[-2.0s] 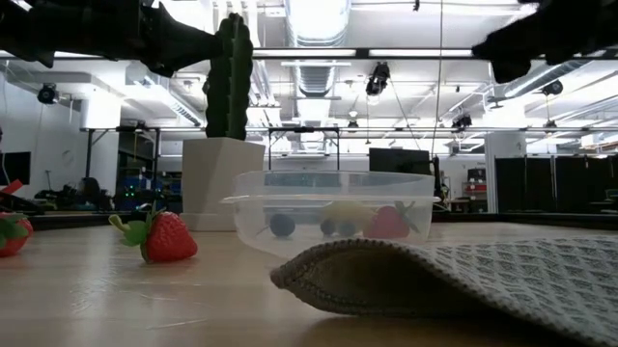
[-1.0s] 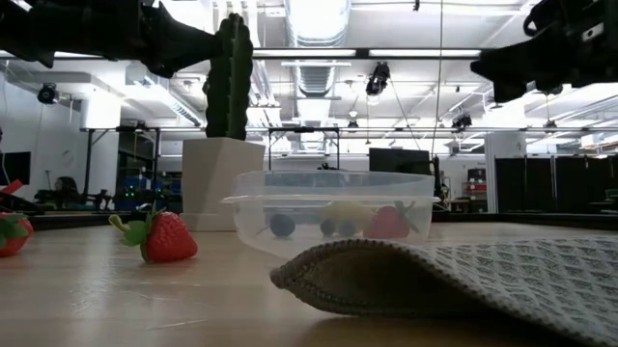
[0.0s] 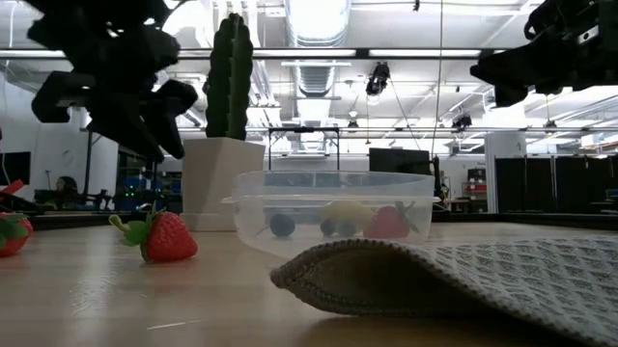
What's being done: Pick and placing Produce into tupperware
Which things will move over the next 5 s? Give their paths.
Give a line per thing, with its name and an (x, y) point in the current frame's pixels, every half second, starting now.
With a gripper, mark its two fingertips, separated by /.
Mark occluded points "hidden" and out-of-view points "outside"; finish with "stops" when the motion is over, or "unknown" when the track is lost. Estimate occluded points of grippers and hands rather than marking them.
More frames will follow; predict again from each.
yellow toy banana: hidden hidden hidden hidden hidden hidden hidden (190, 169) (262, 94) (302, 143) (314, 177)
robot's left gripper: (179, 155)/(162, 158) (159, 202)/(138, 205) (153, 229)/(131, 233) (154, 230)/(132, 234) (154, 230)/(131, 235) (144, 233)/(138, 234) (153, 225)/(153, 225) (194, 167)/(194, 167) (273, 78)/(273, 78) (309, 139)/(309, 139) (317, 173)/(317, 173)
robot's right gripper: (476, 66)/(470, 71) (476, 56)/(470, 60) (475, 56)/(470, 60) (475, 56)/(470, 60) (476, 58)/(471, 62) (477, 59)/(471, 64) (476, 60)/(471, 64) (476, 54)/(471, 59) stops

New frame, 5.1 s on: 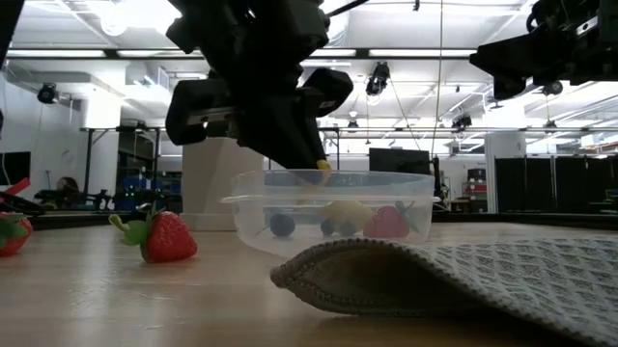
yellow toy banana: (315, 181) (318, 178) (324, 208) (326, 228) stops
robot's left gripper: (317, 172)/(317, 172) (326, 166)/(320, 169) (326, 169)/(319, 172) (323, 120)/(311, 126) (237, 80)/(237, 70) (157, 111)/(173, 98) (16, 132)/(49, 124) outside outside outside outside
robot's right gripper: (475, 54)/(469, 59) (475, 54)/(470, 59) (475, 54)/(470, 59) (475, 55)/(469, 60) (475, 55)/(469, 60) (474, 60)/(468, 65) (473, 72)/(466, 77) (475, 70)/(467, 75) (476, 78)/(468, 82) stops

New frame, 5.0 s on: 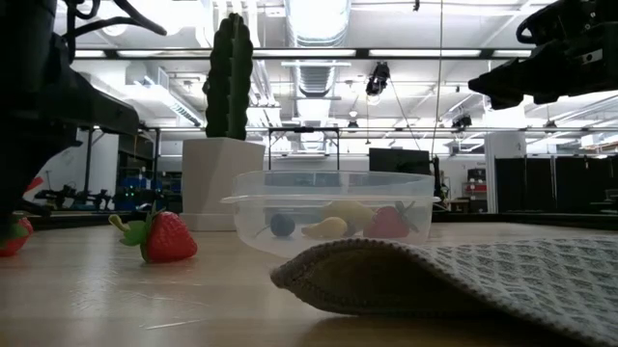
red toy strawberry: (9, 234) (11, 234) (15, 233) (14, 219) (100, 173) (209, 129) (278, 115) (298, 157) (294, 186) (295, 191) (300, 211)
robot's left gripper: outside outside outside outside (72, 161)/(72, 161) (185, 125)/(185, 125) (253, 113)/(253, 113) (269, 157)/(269, 157) (259, 179)/(259, 179) (260, 179)/(260, 179) (261, 152)/(271, 145)

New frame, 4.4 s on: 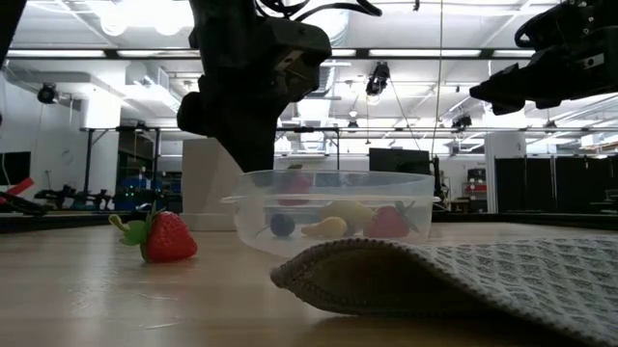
red toy strawberry: (294, 187) (299, 207) (302, 222) stops
red toy strawberry: (162, 237) (162, 237) (162, 237) (162, 237) (162, 237) (162, 237) (163, 237) (164, 237) (167, 236) (166, 235) (155, 189)
robot's left gripper: (260, 180)/(260, 180) (256, 166)/(266, 161) (232, 119)/(245, 110) (171, 130)/(185, 121) (131, 171)/(141, 167) (119, 205)/(128, 203) (114, 226)/(124, 226) (121, 232)/(132, 231) (123, 232)/(131, 231) (125, 232)/(125, 232) (115, 178)/(115, 178)

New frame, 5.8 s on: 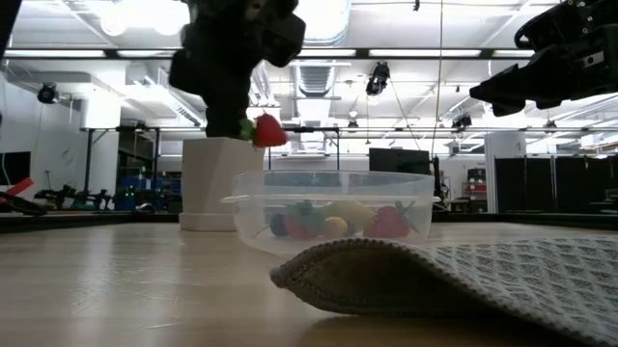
red toy strawberry: (265, 131) (295, 133) (303, 179) (312, 205) (316, 212) stops
robot's left gripper: (230, 132)/(230, 132) (262, 135)/(262, 135) (270, 180)/(270, 180) (272, 208)/(272, 208) (298, 178)/(306, 174) outside outside outside (158, 39)/(158, 39) (147, 69)/(147, 69) (153, 95)/(153, 95)
robot's right gripper: (479, 90)/(470, 94) (479, 90)/(470, 94) (479, 92)/(471, 96) (480, 95)/(471, 99) (479, 93)/(471, 97) (475, 18)/(467, 28) outside/(473, 4) (471, 27)/(465, 34) (470, 33)/(464, 39) stops

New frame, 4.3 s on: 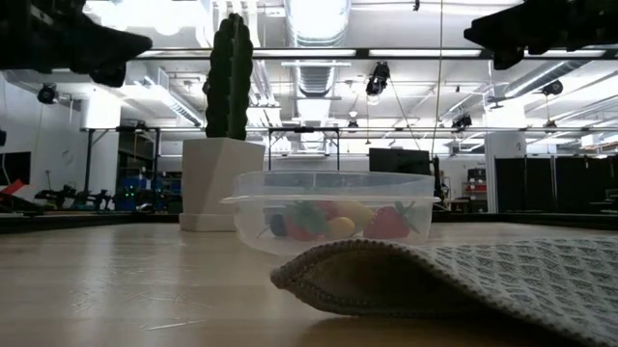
robot's left gripper: (151, 56)/(151, 56) (151, 93)/(151, 93) stops
robot's right gripper: (470, 28)/(464, 35) (470, 30)/(464, 37) (472, 56)/(466, 61) (486, 76)/(483, 78) (481, 90)/(481, 90) stops

